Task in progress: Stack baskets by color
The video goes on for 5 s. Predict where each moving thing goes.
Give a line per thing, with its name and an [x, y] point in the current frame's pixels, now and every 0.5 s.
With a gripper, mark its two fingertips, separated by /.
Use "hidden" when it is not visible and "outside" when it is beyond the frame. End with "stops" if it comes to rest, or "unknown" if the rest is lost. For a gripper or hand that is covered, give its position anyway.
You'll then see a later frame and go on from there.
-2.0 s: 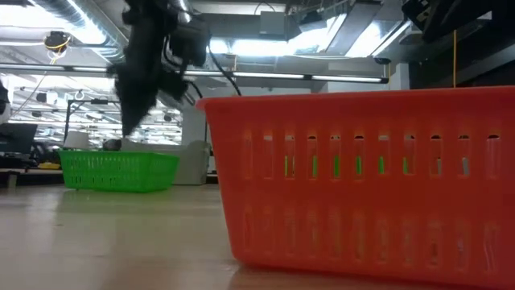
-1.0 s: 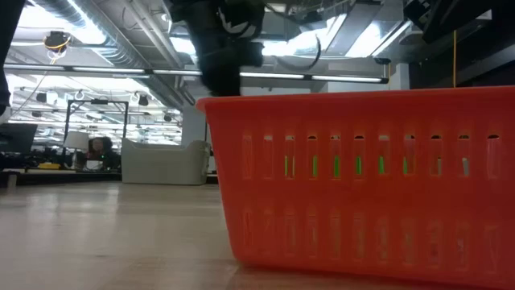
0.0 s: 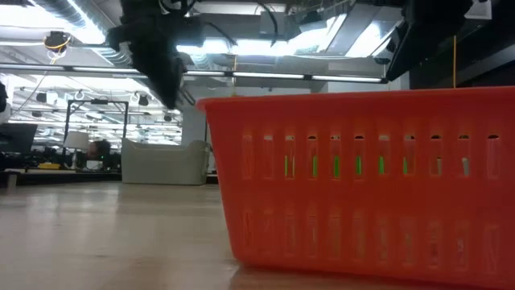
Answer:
robot's left gripper: [174, 110]/[171, 109] [193, 110]/[191, 109] [167, 120]/[165, 120] [165, 122]/[163, 122] [163, 128]/[161, 128] stops
robot's right gripper: [394, 79]/[389, 85] [360, 66]/[356, 71] [324, 71]/[324, 78] [307, 82]/[309, 86] [308, 109]/[309, 111] [290, 147]/[290, 147] [282, 159]/[282, 159] [282, 175]/[281, 175] [279, 138]/[279, 138] [268, 107]/[268, 107] [271, 138]/[271, 138]

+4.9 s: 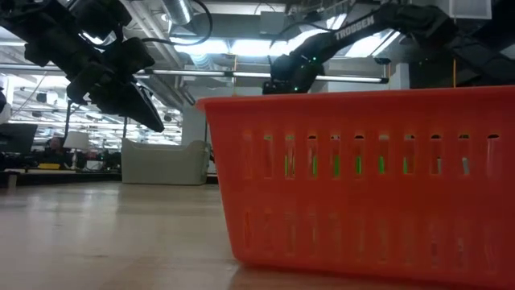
robot's right gripper: [271, 135]/[271, 135] [273, 144]/[273, 144] [272, 144]/[272, 144] [272, 147]/[272, 147] [268, 140]/[268, 140] [270, 139]/[270, 139] [271, 140]/[272, 141] [272, 150]/[273, 152] [270, 154]/[271, 157] [269, 135]/[270, 140] [259, 148]/[258, 152]

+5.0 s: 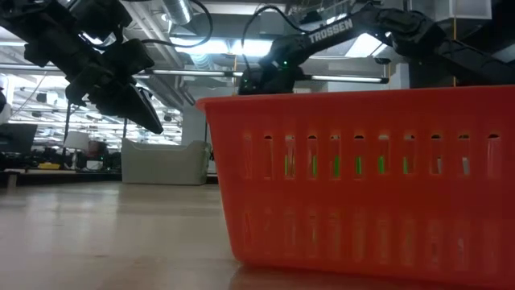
green plastic basket: [346, 176] [346, 176] [346, 176] [346, 176] [346, 176] [346, 176] [346, 176] [346, 176] [346, 176] [311, 133] [259, 82]
robot's right gripper: [259, 148]/[258, 152] [267, 171]/[267, 172] [255, 165]/[256, 167] [247, 163]/[249, 165] [267, 121]/[268, 129] [330, 52]/[325, 63] [310, 93]/[305, 102] [307, 144]/[307, 148] [316, 176]/[316, 177] [287, 133]/[287, 133] [244, 63]/[245, 63]

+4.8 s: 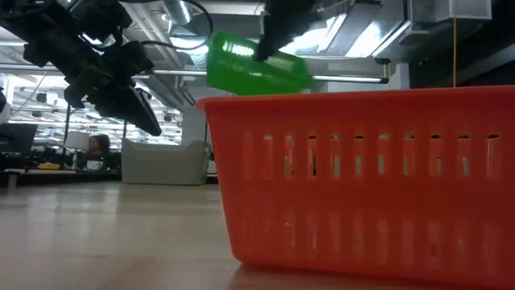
green plastic basket: [257, 68] [262, 101] [262, 122] [262, 139] hidden hidden hidden hidden hidden hidden hidden
robot's right gripper: [254, 71]/[254, 71] [261, 97]/[261, 97] [266, 127]/[266, 127] [267, 133]/[267, 133] [267, 139]/[267, 138] [264, 132]/[266, 130] [262, 149]/[264, 145] [253, 135]/[252, 136] [266, 166]/[266, 165] [255, 160]/[257, 160] [262, 126]/[262, 135]

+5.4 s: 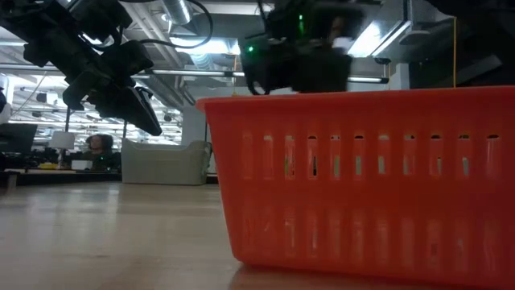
gray bin with handles: [398, 168] [398, 168] [337, 167] [235, 165] [220, 165] stops
orange plastic basket: [370, 185] [370, 185] [370, 185] [370, 185] [370, 185] [378, 185] [398, 183] [410, 181] [390, 180] [370, 179] [370, 179]
robot's right gripper: [333, 116]/[329, 130] [413, 95]/[405, 106] [346, 183]/[350, 182] [294, 113]/[297, 116] [325, 41]/[322, 60] [359, 107]/[353, 126] [375, 190]/[370, 192] [370, 197]/[369, 192] [367, 197]/[368, 191] [349, 107]/[350, 109] [338, 20]/[337, 30]

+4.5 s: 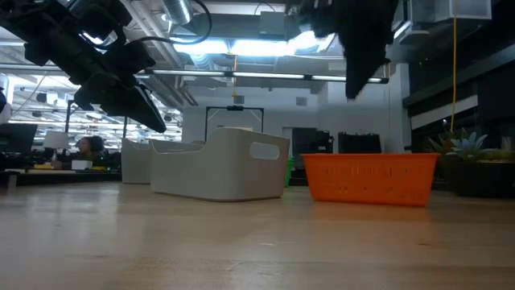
orange plastic basket: [370, 179] [370, 179] [370, 179] [370, 179] [370, 179] [370, 179] [370, 179] [374, 153] [366, 112] [354, 136] [353, 151]
robot's right gripper: [349, 107]/[350, 109] [338, 20]/[337, 30] [344, 51]/[341, 58] [356, 144]/[357, 145] [350, 144]/[350, 145] [351, 146]/[350, 146] [356, 173]/[355, 172] [353, 151]/[353, 151] [355, 105]/[355, 105] [343, 128]/[343, 128] [343, 145]/[343, 145]

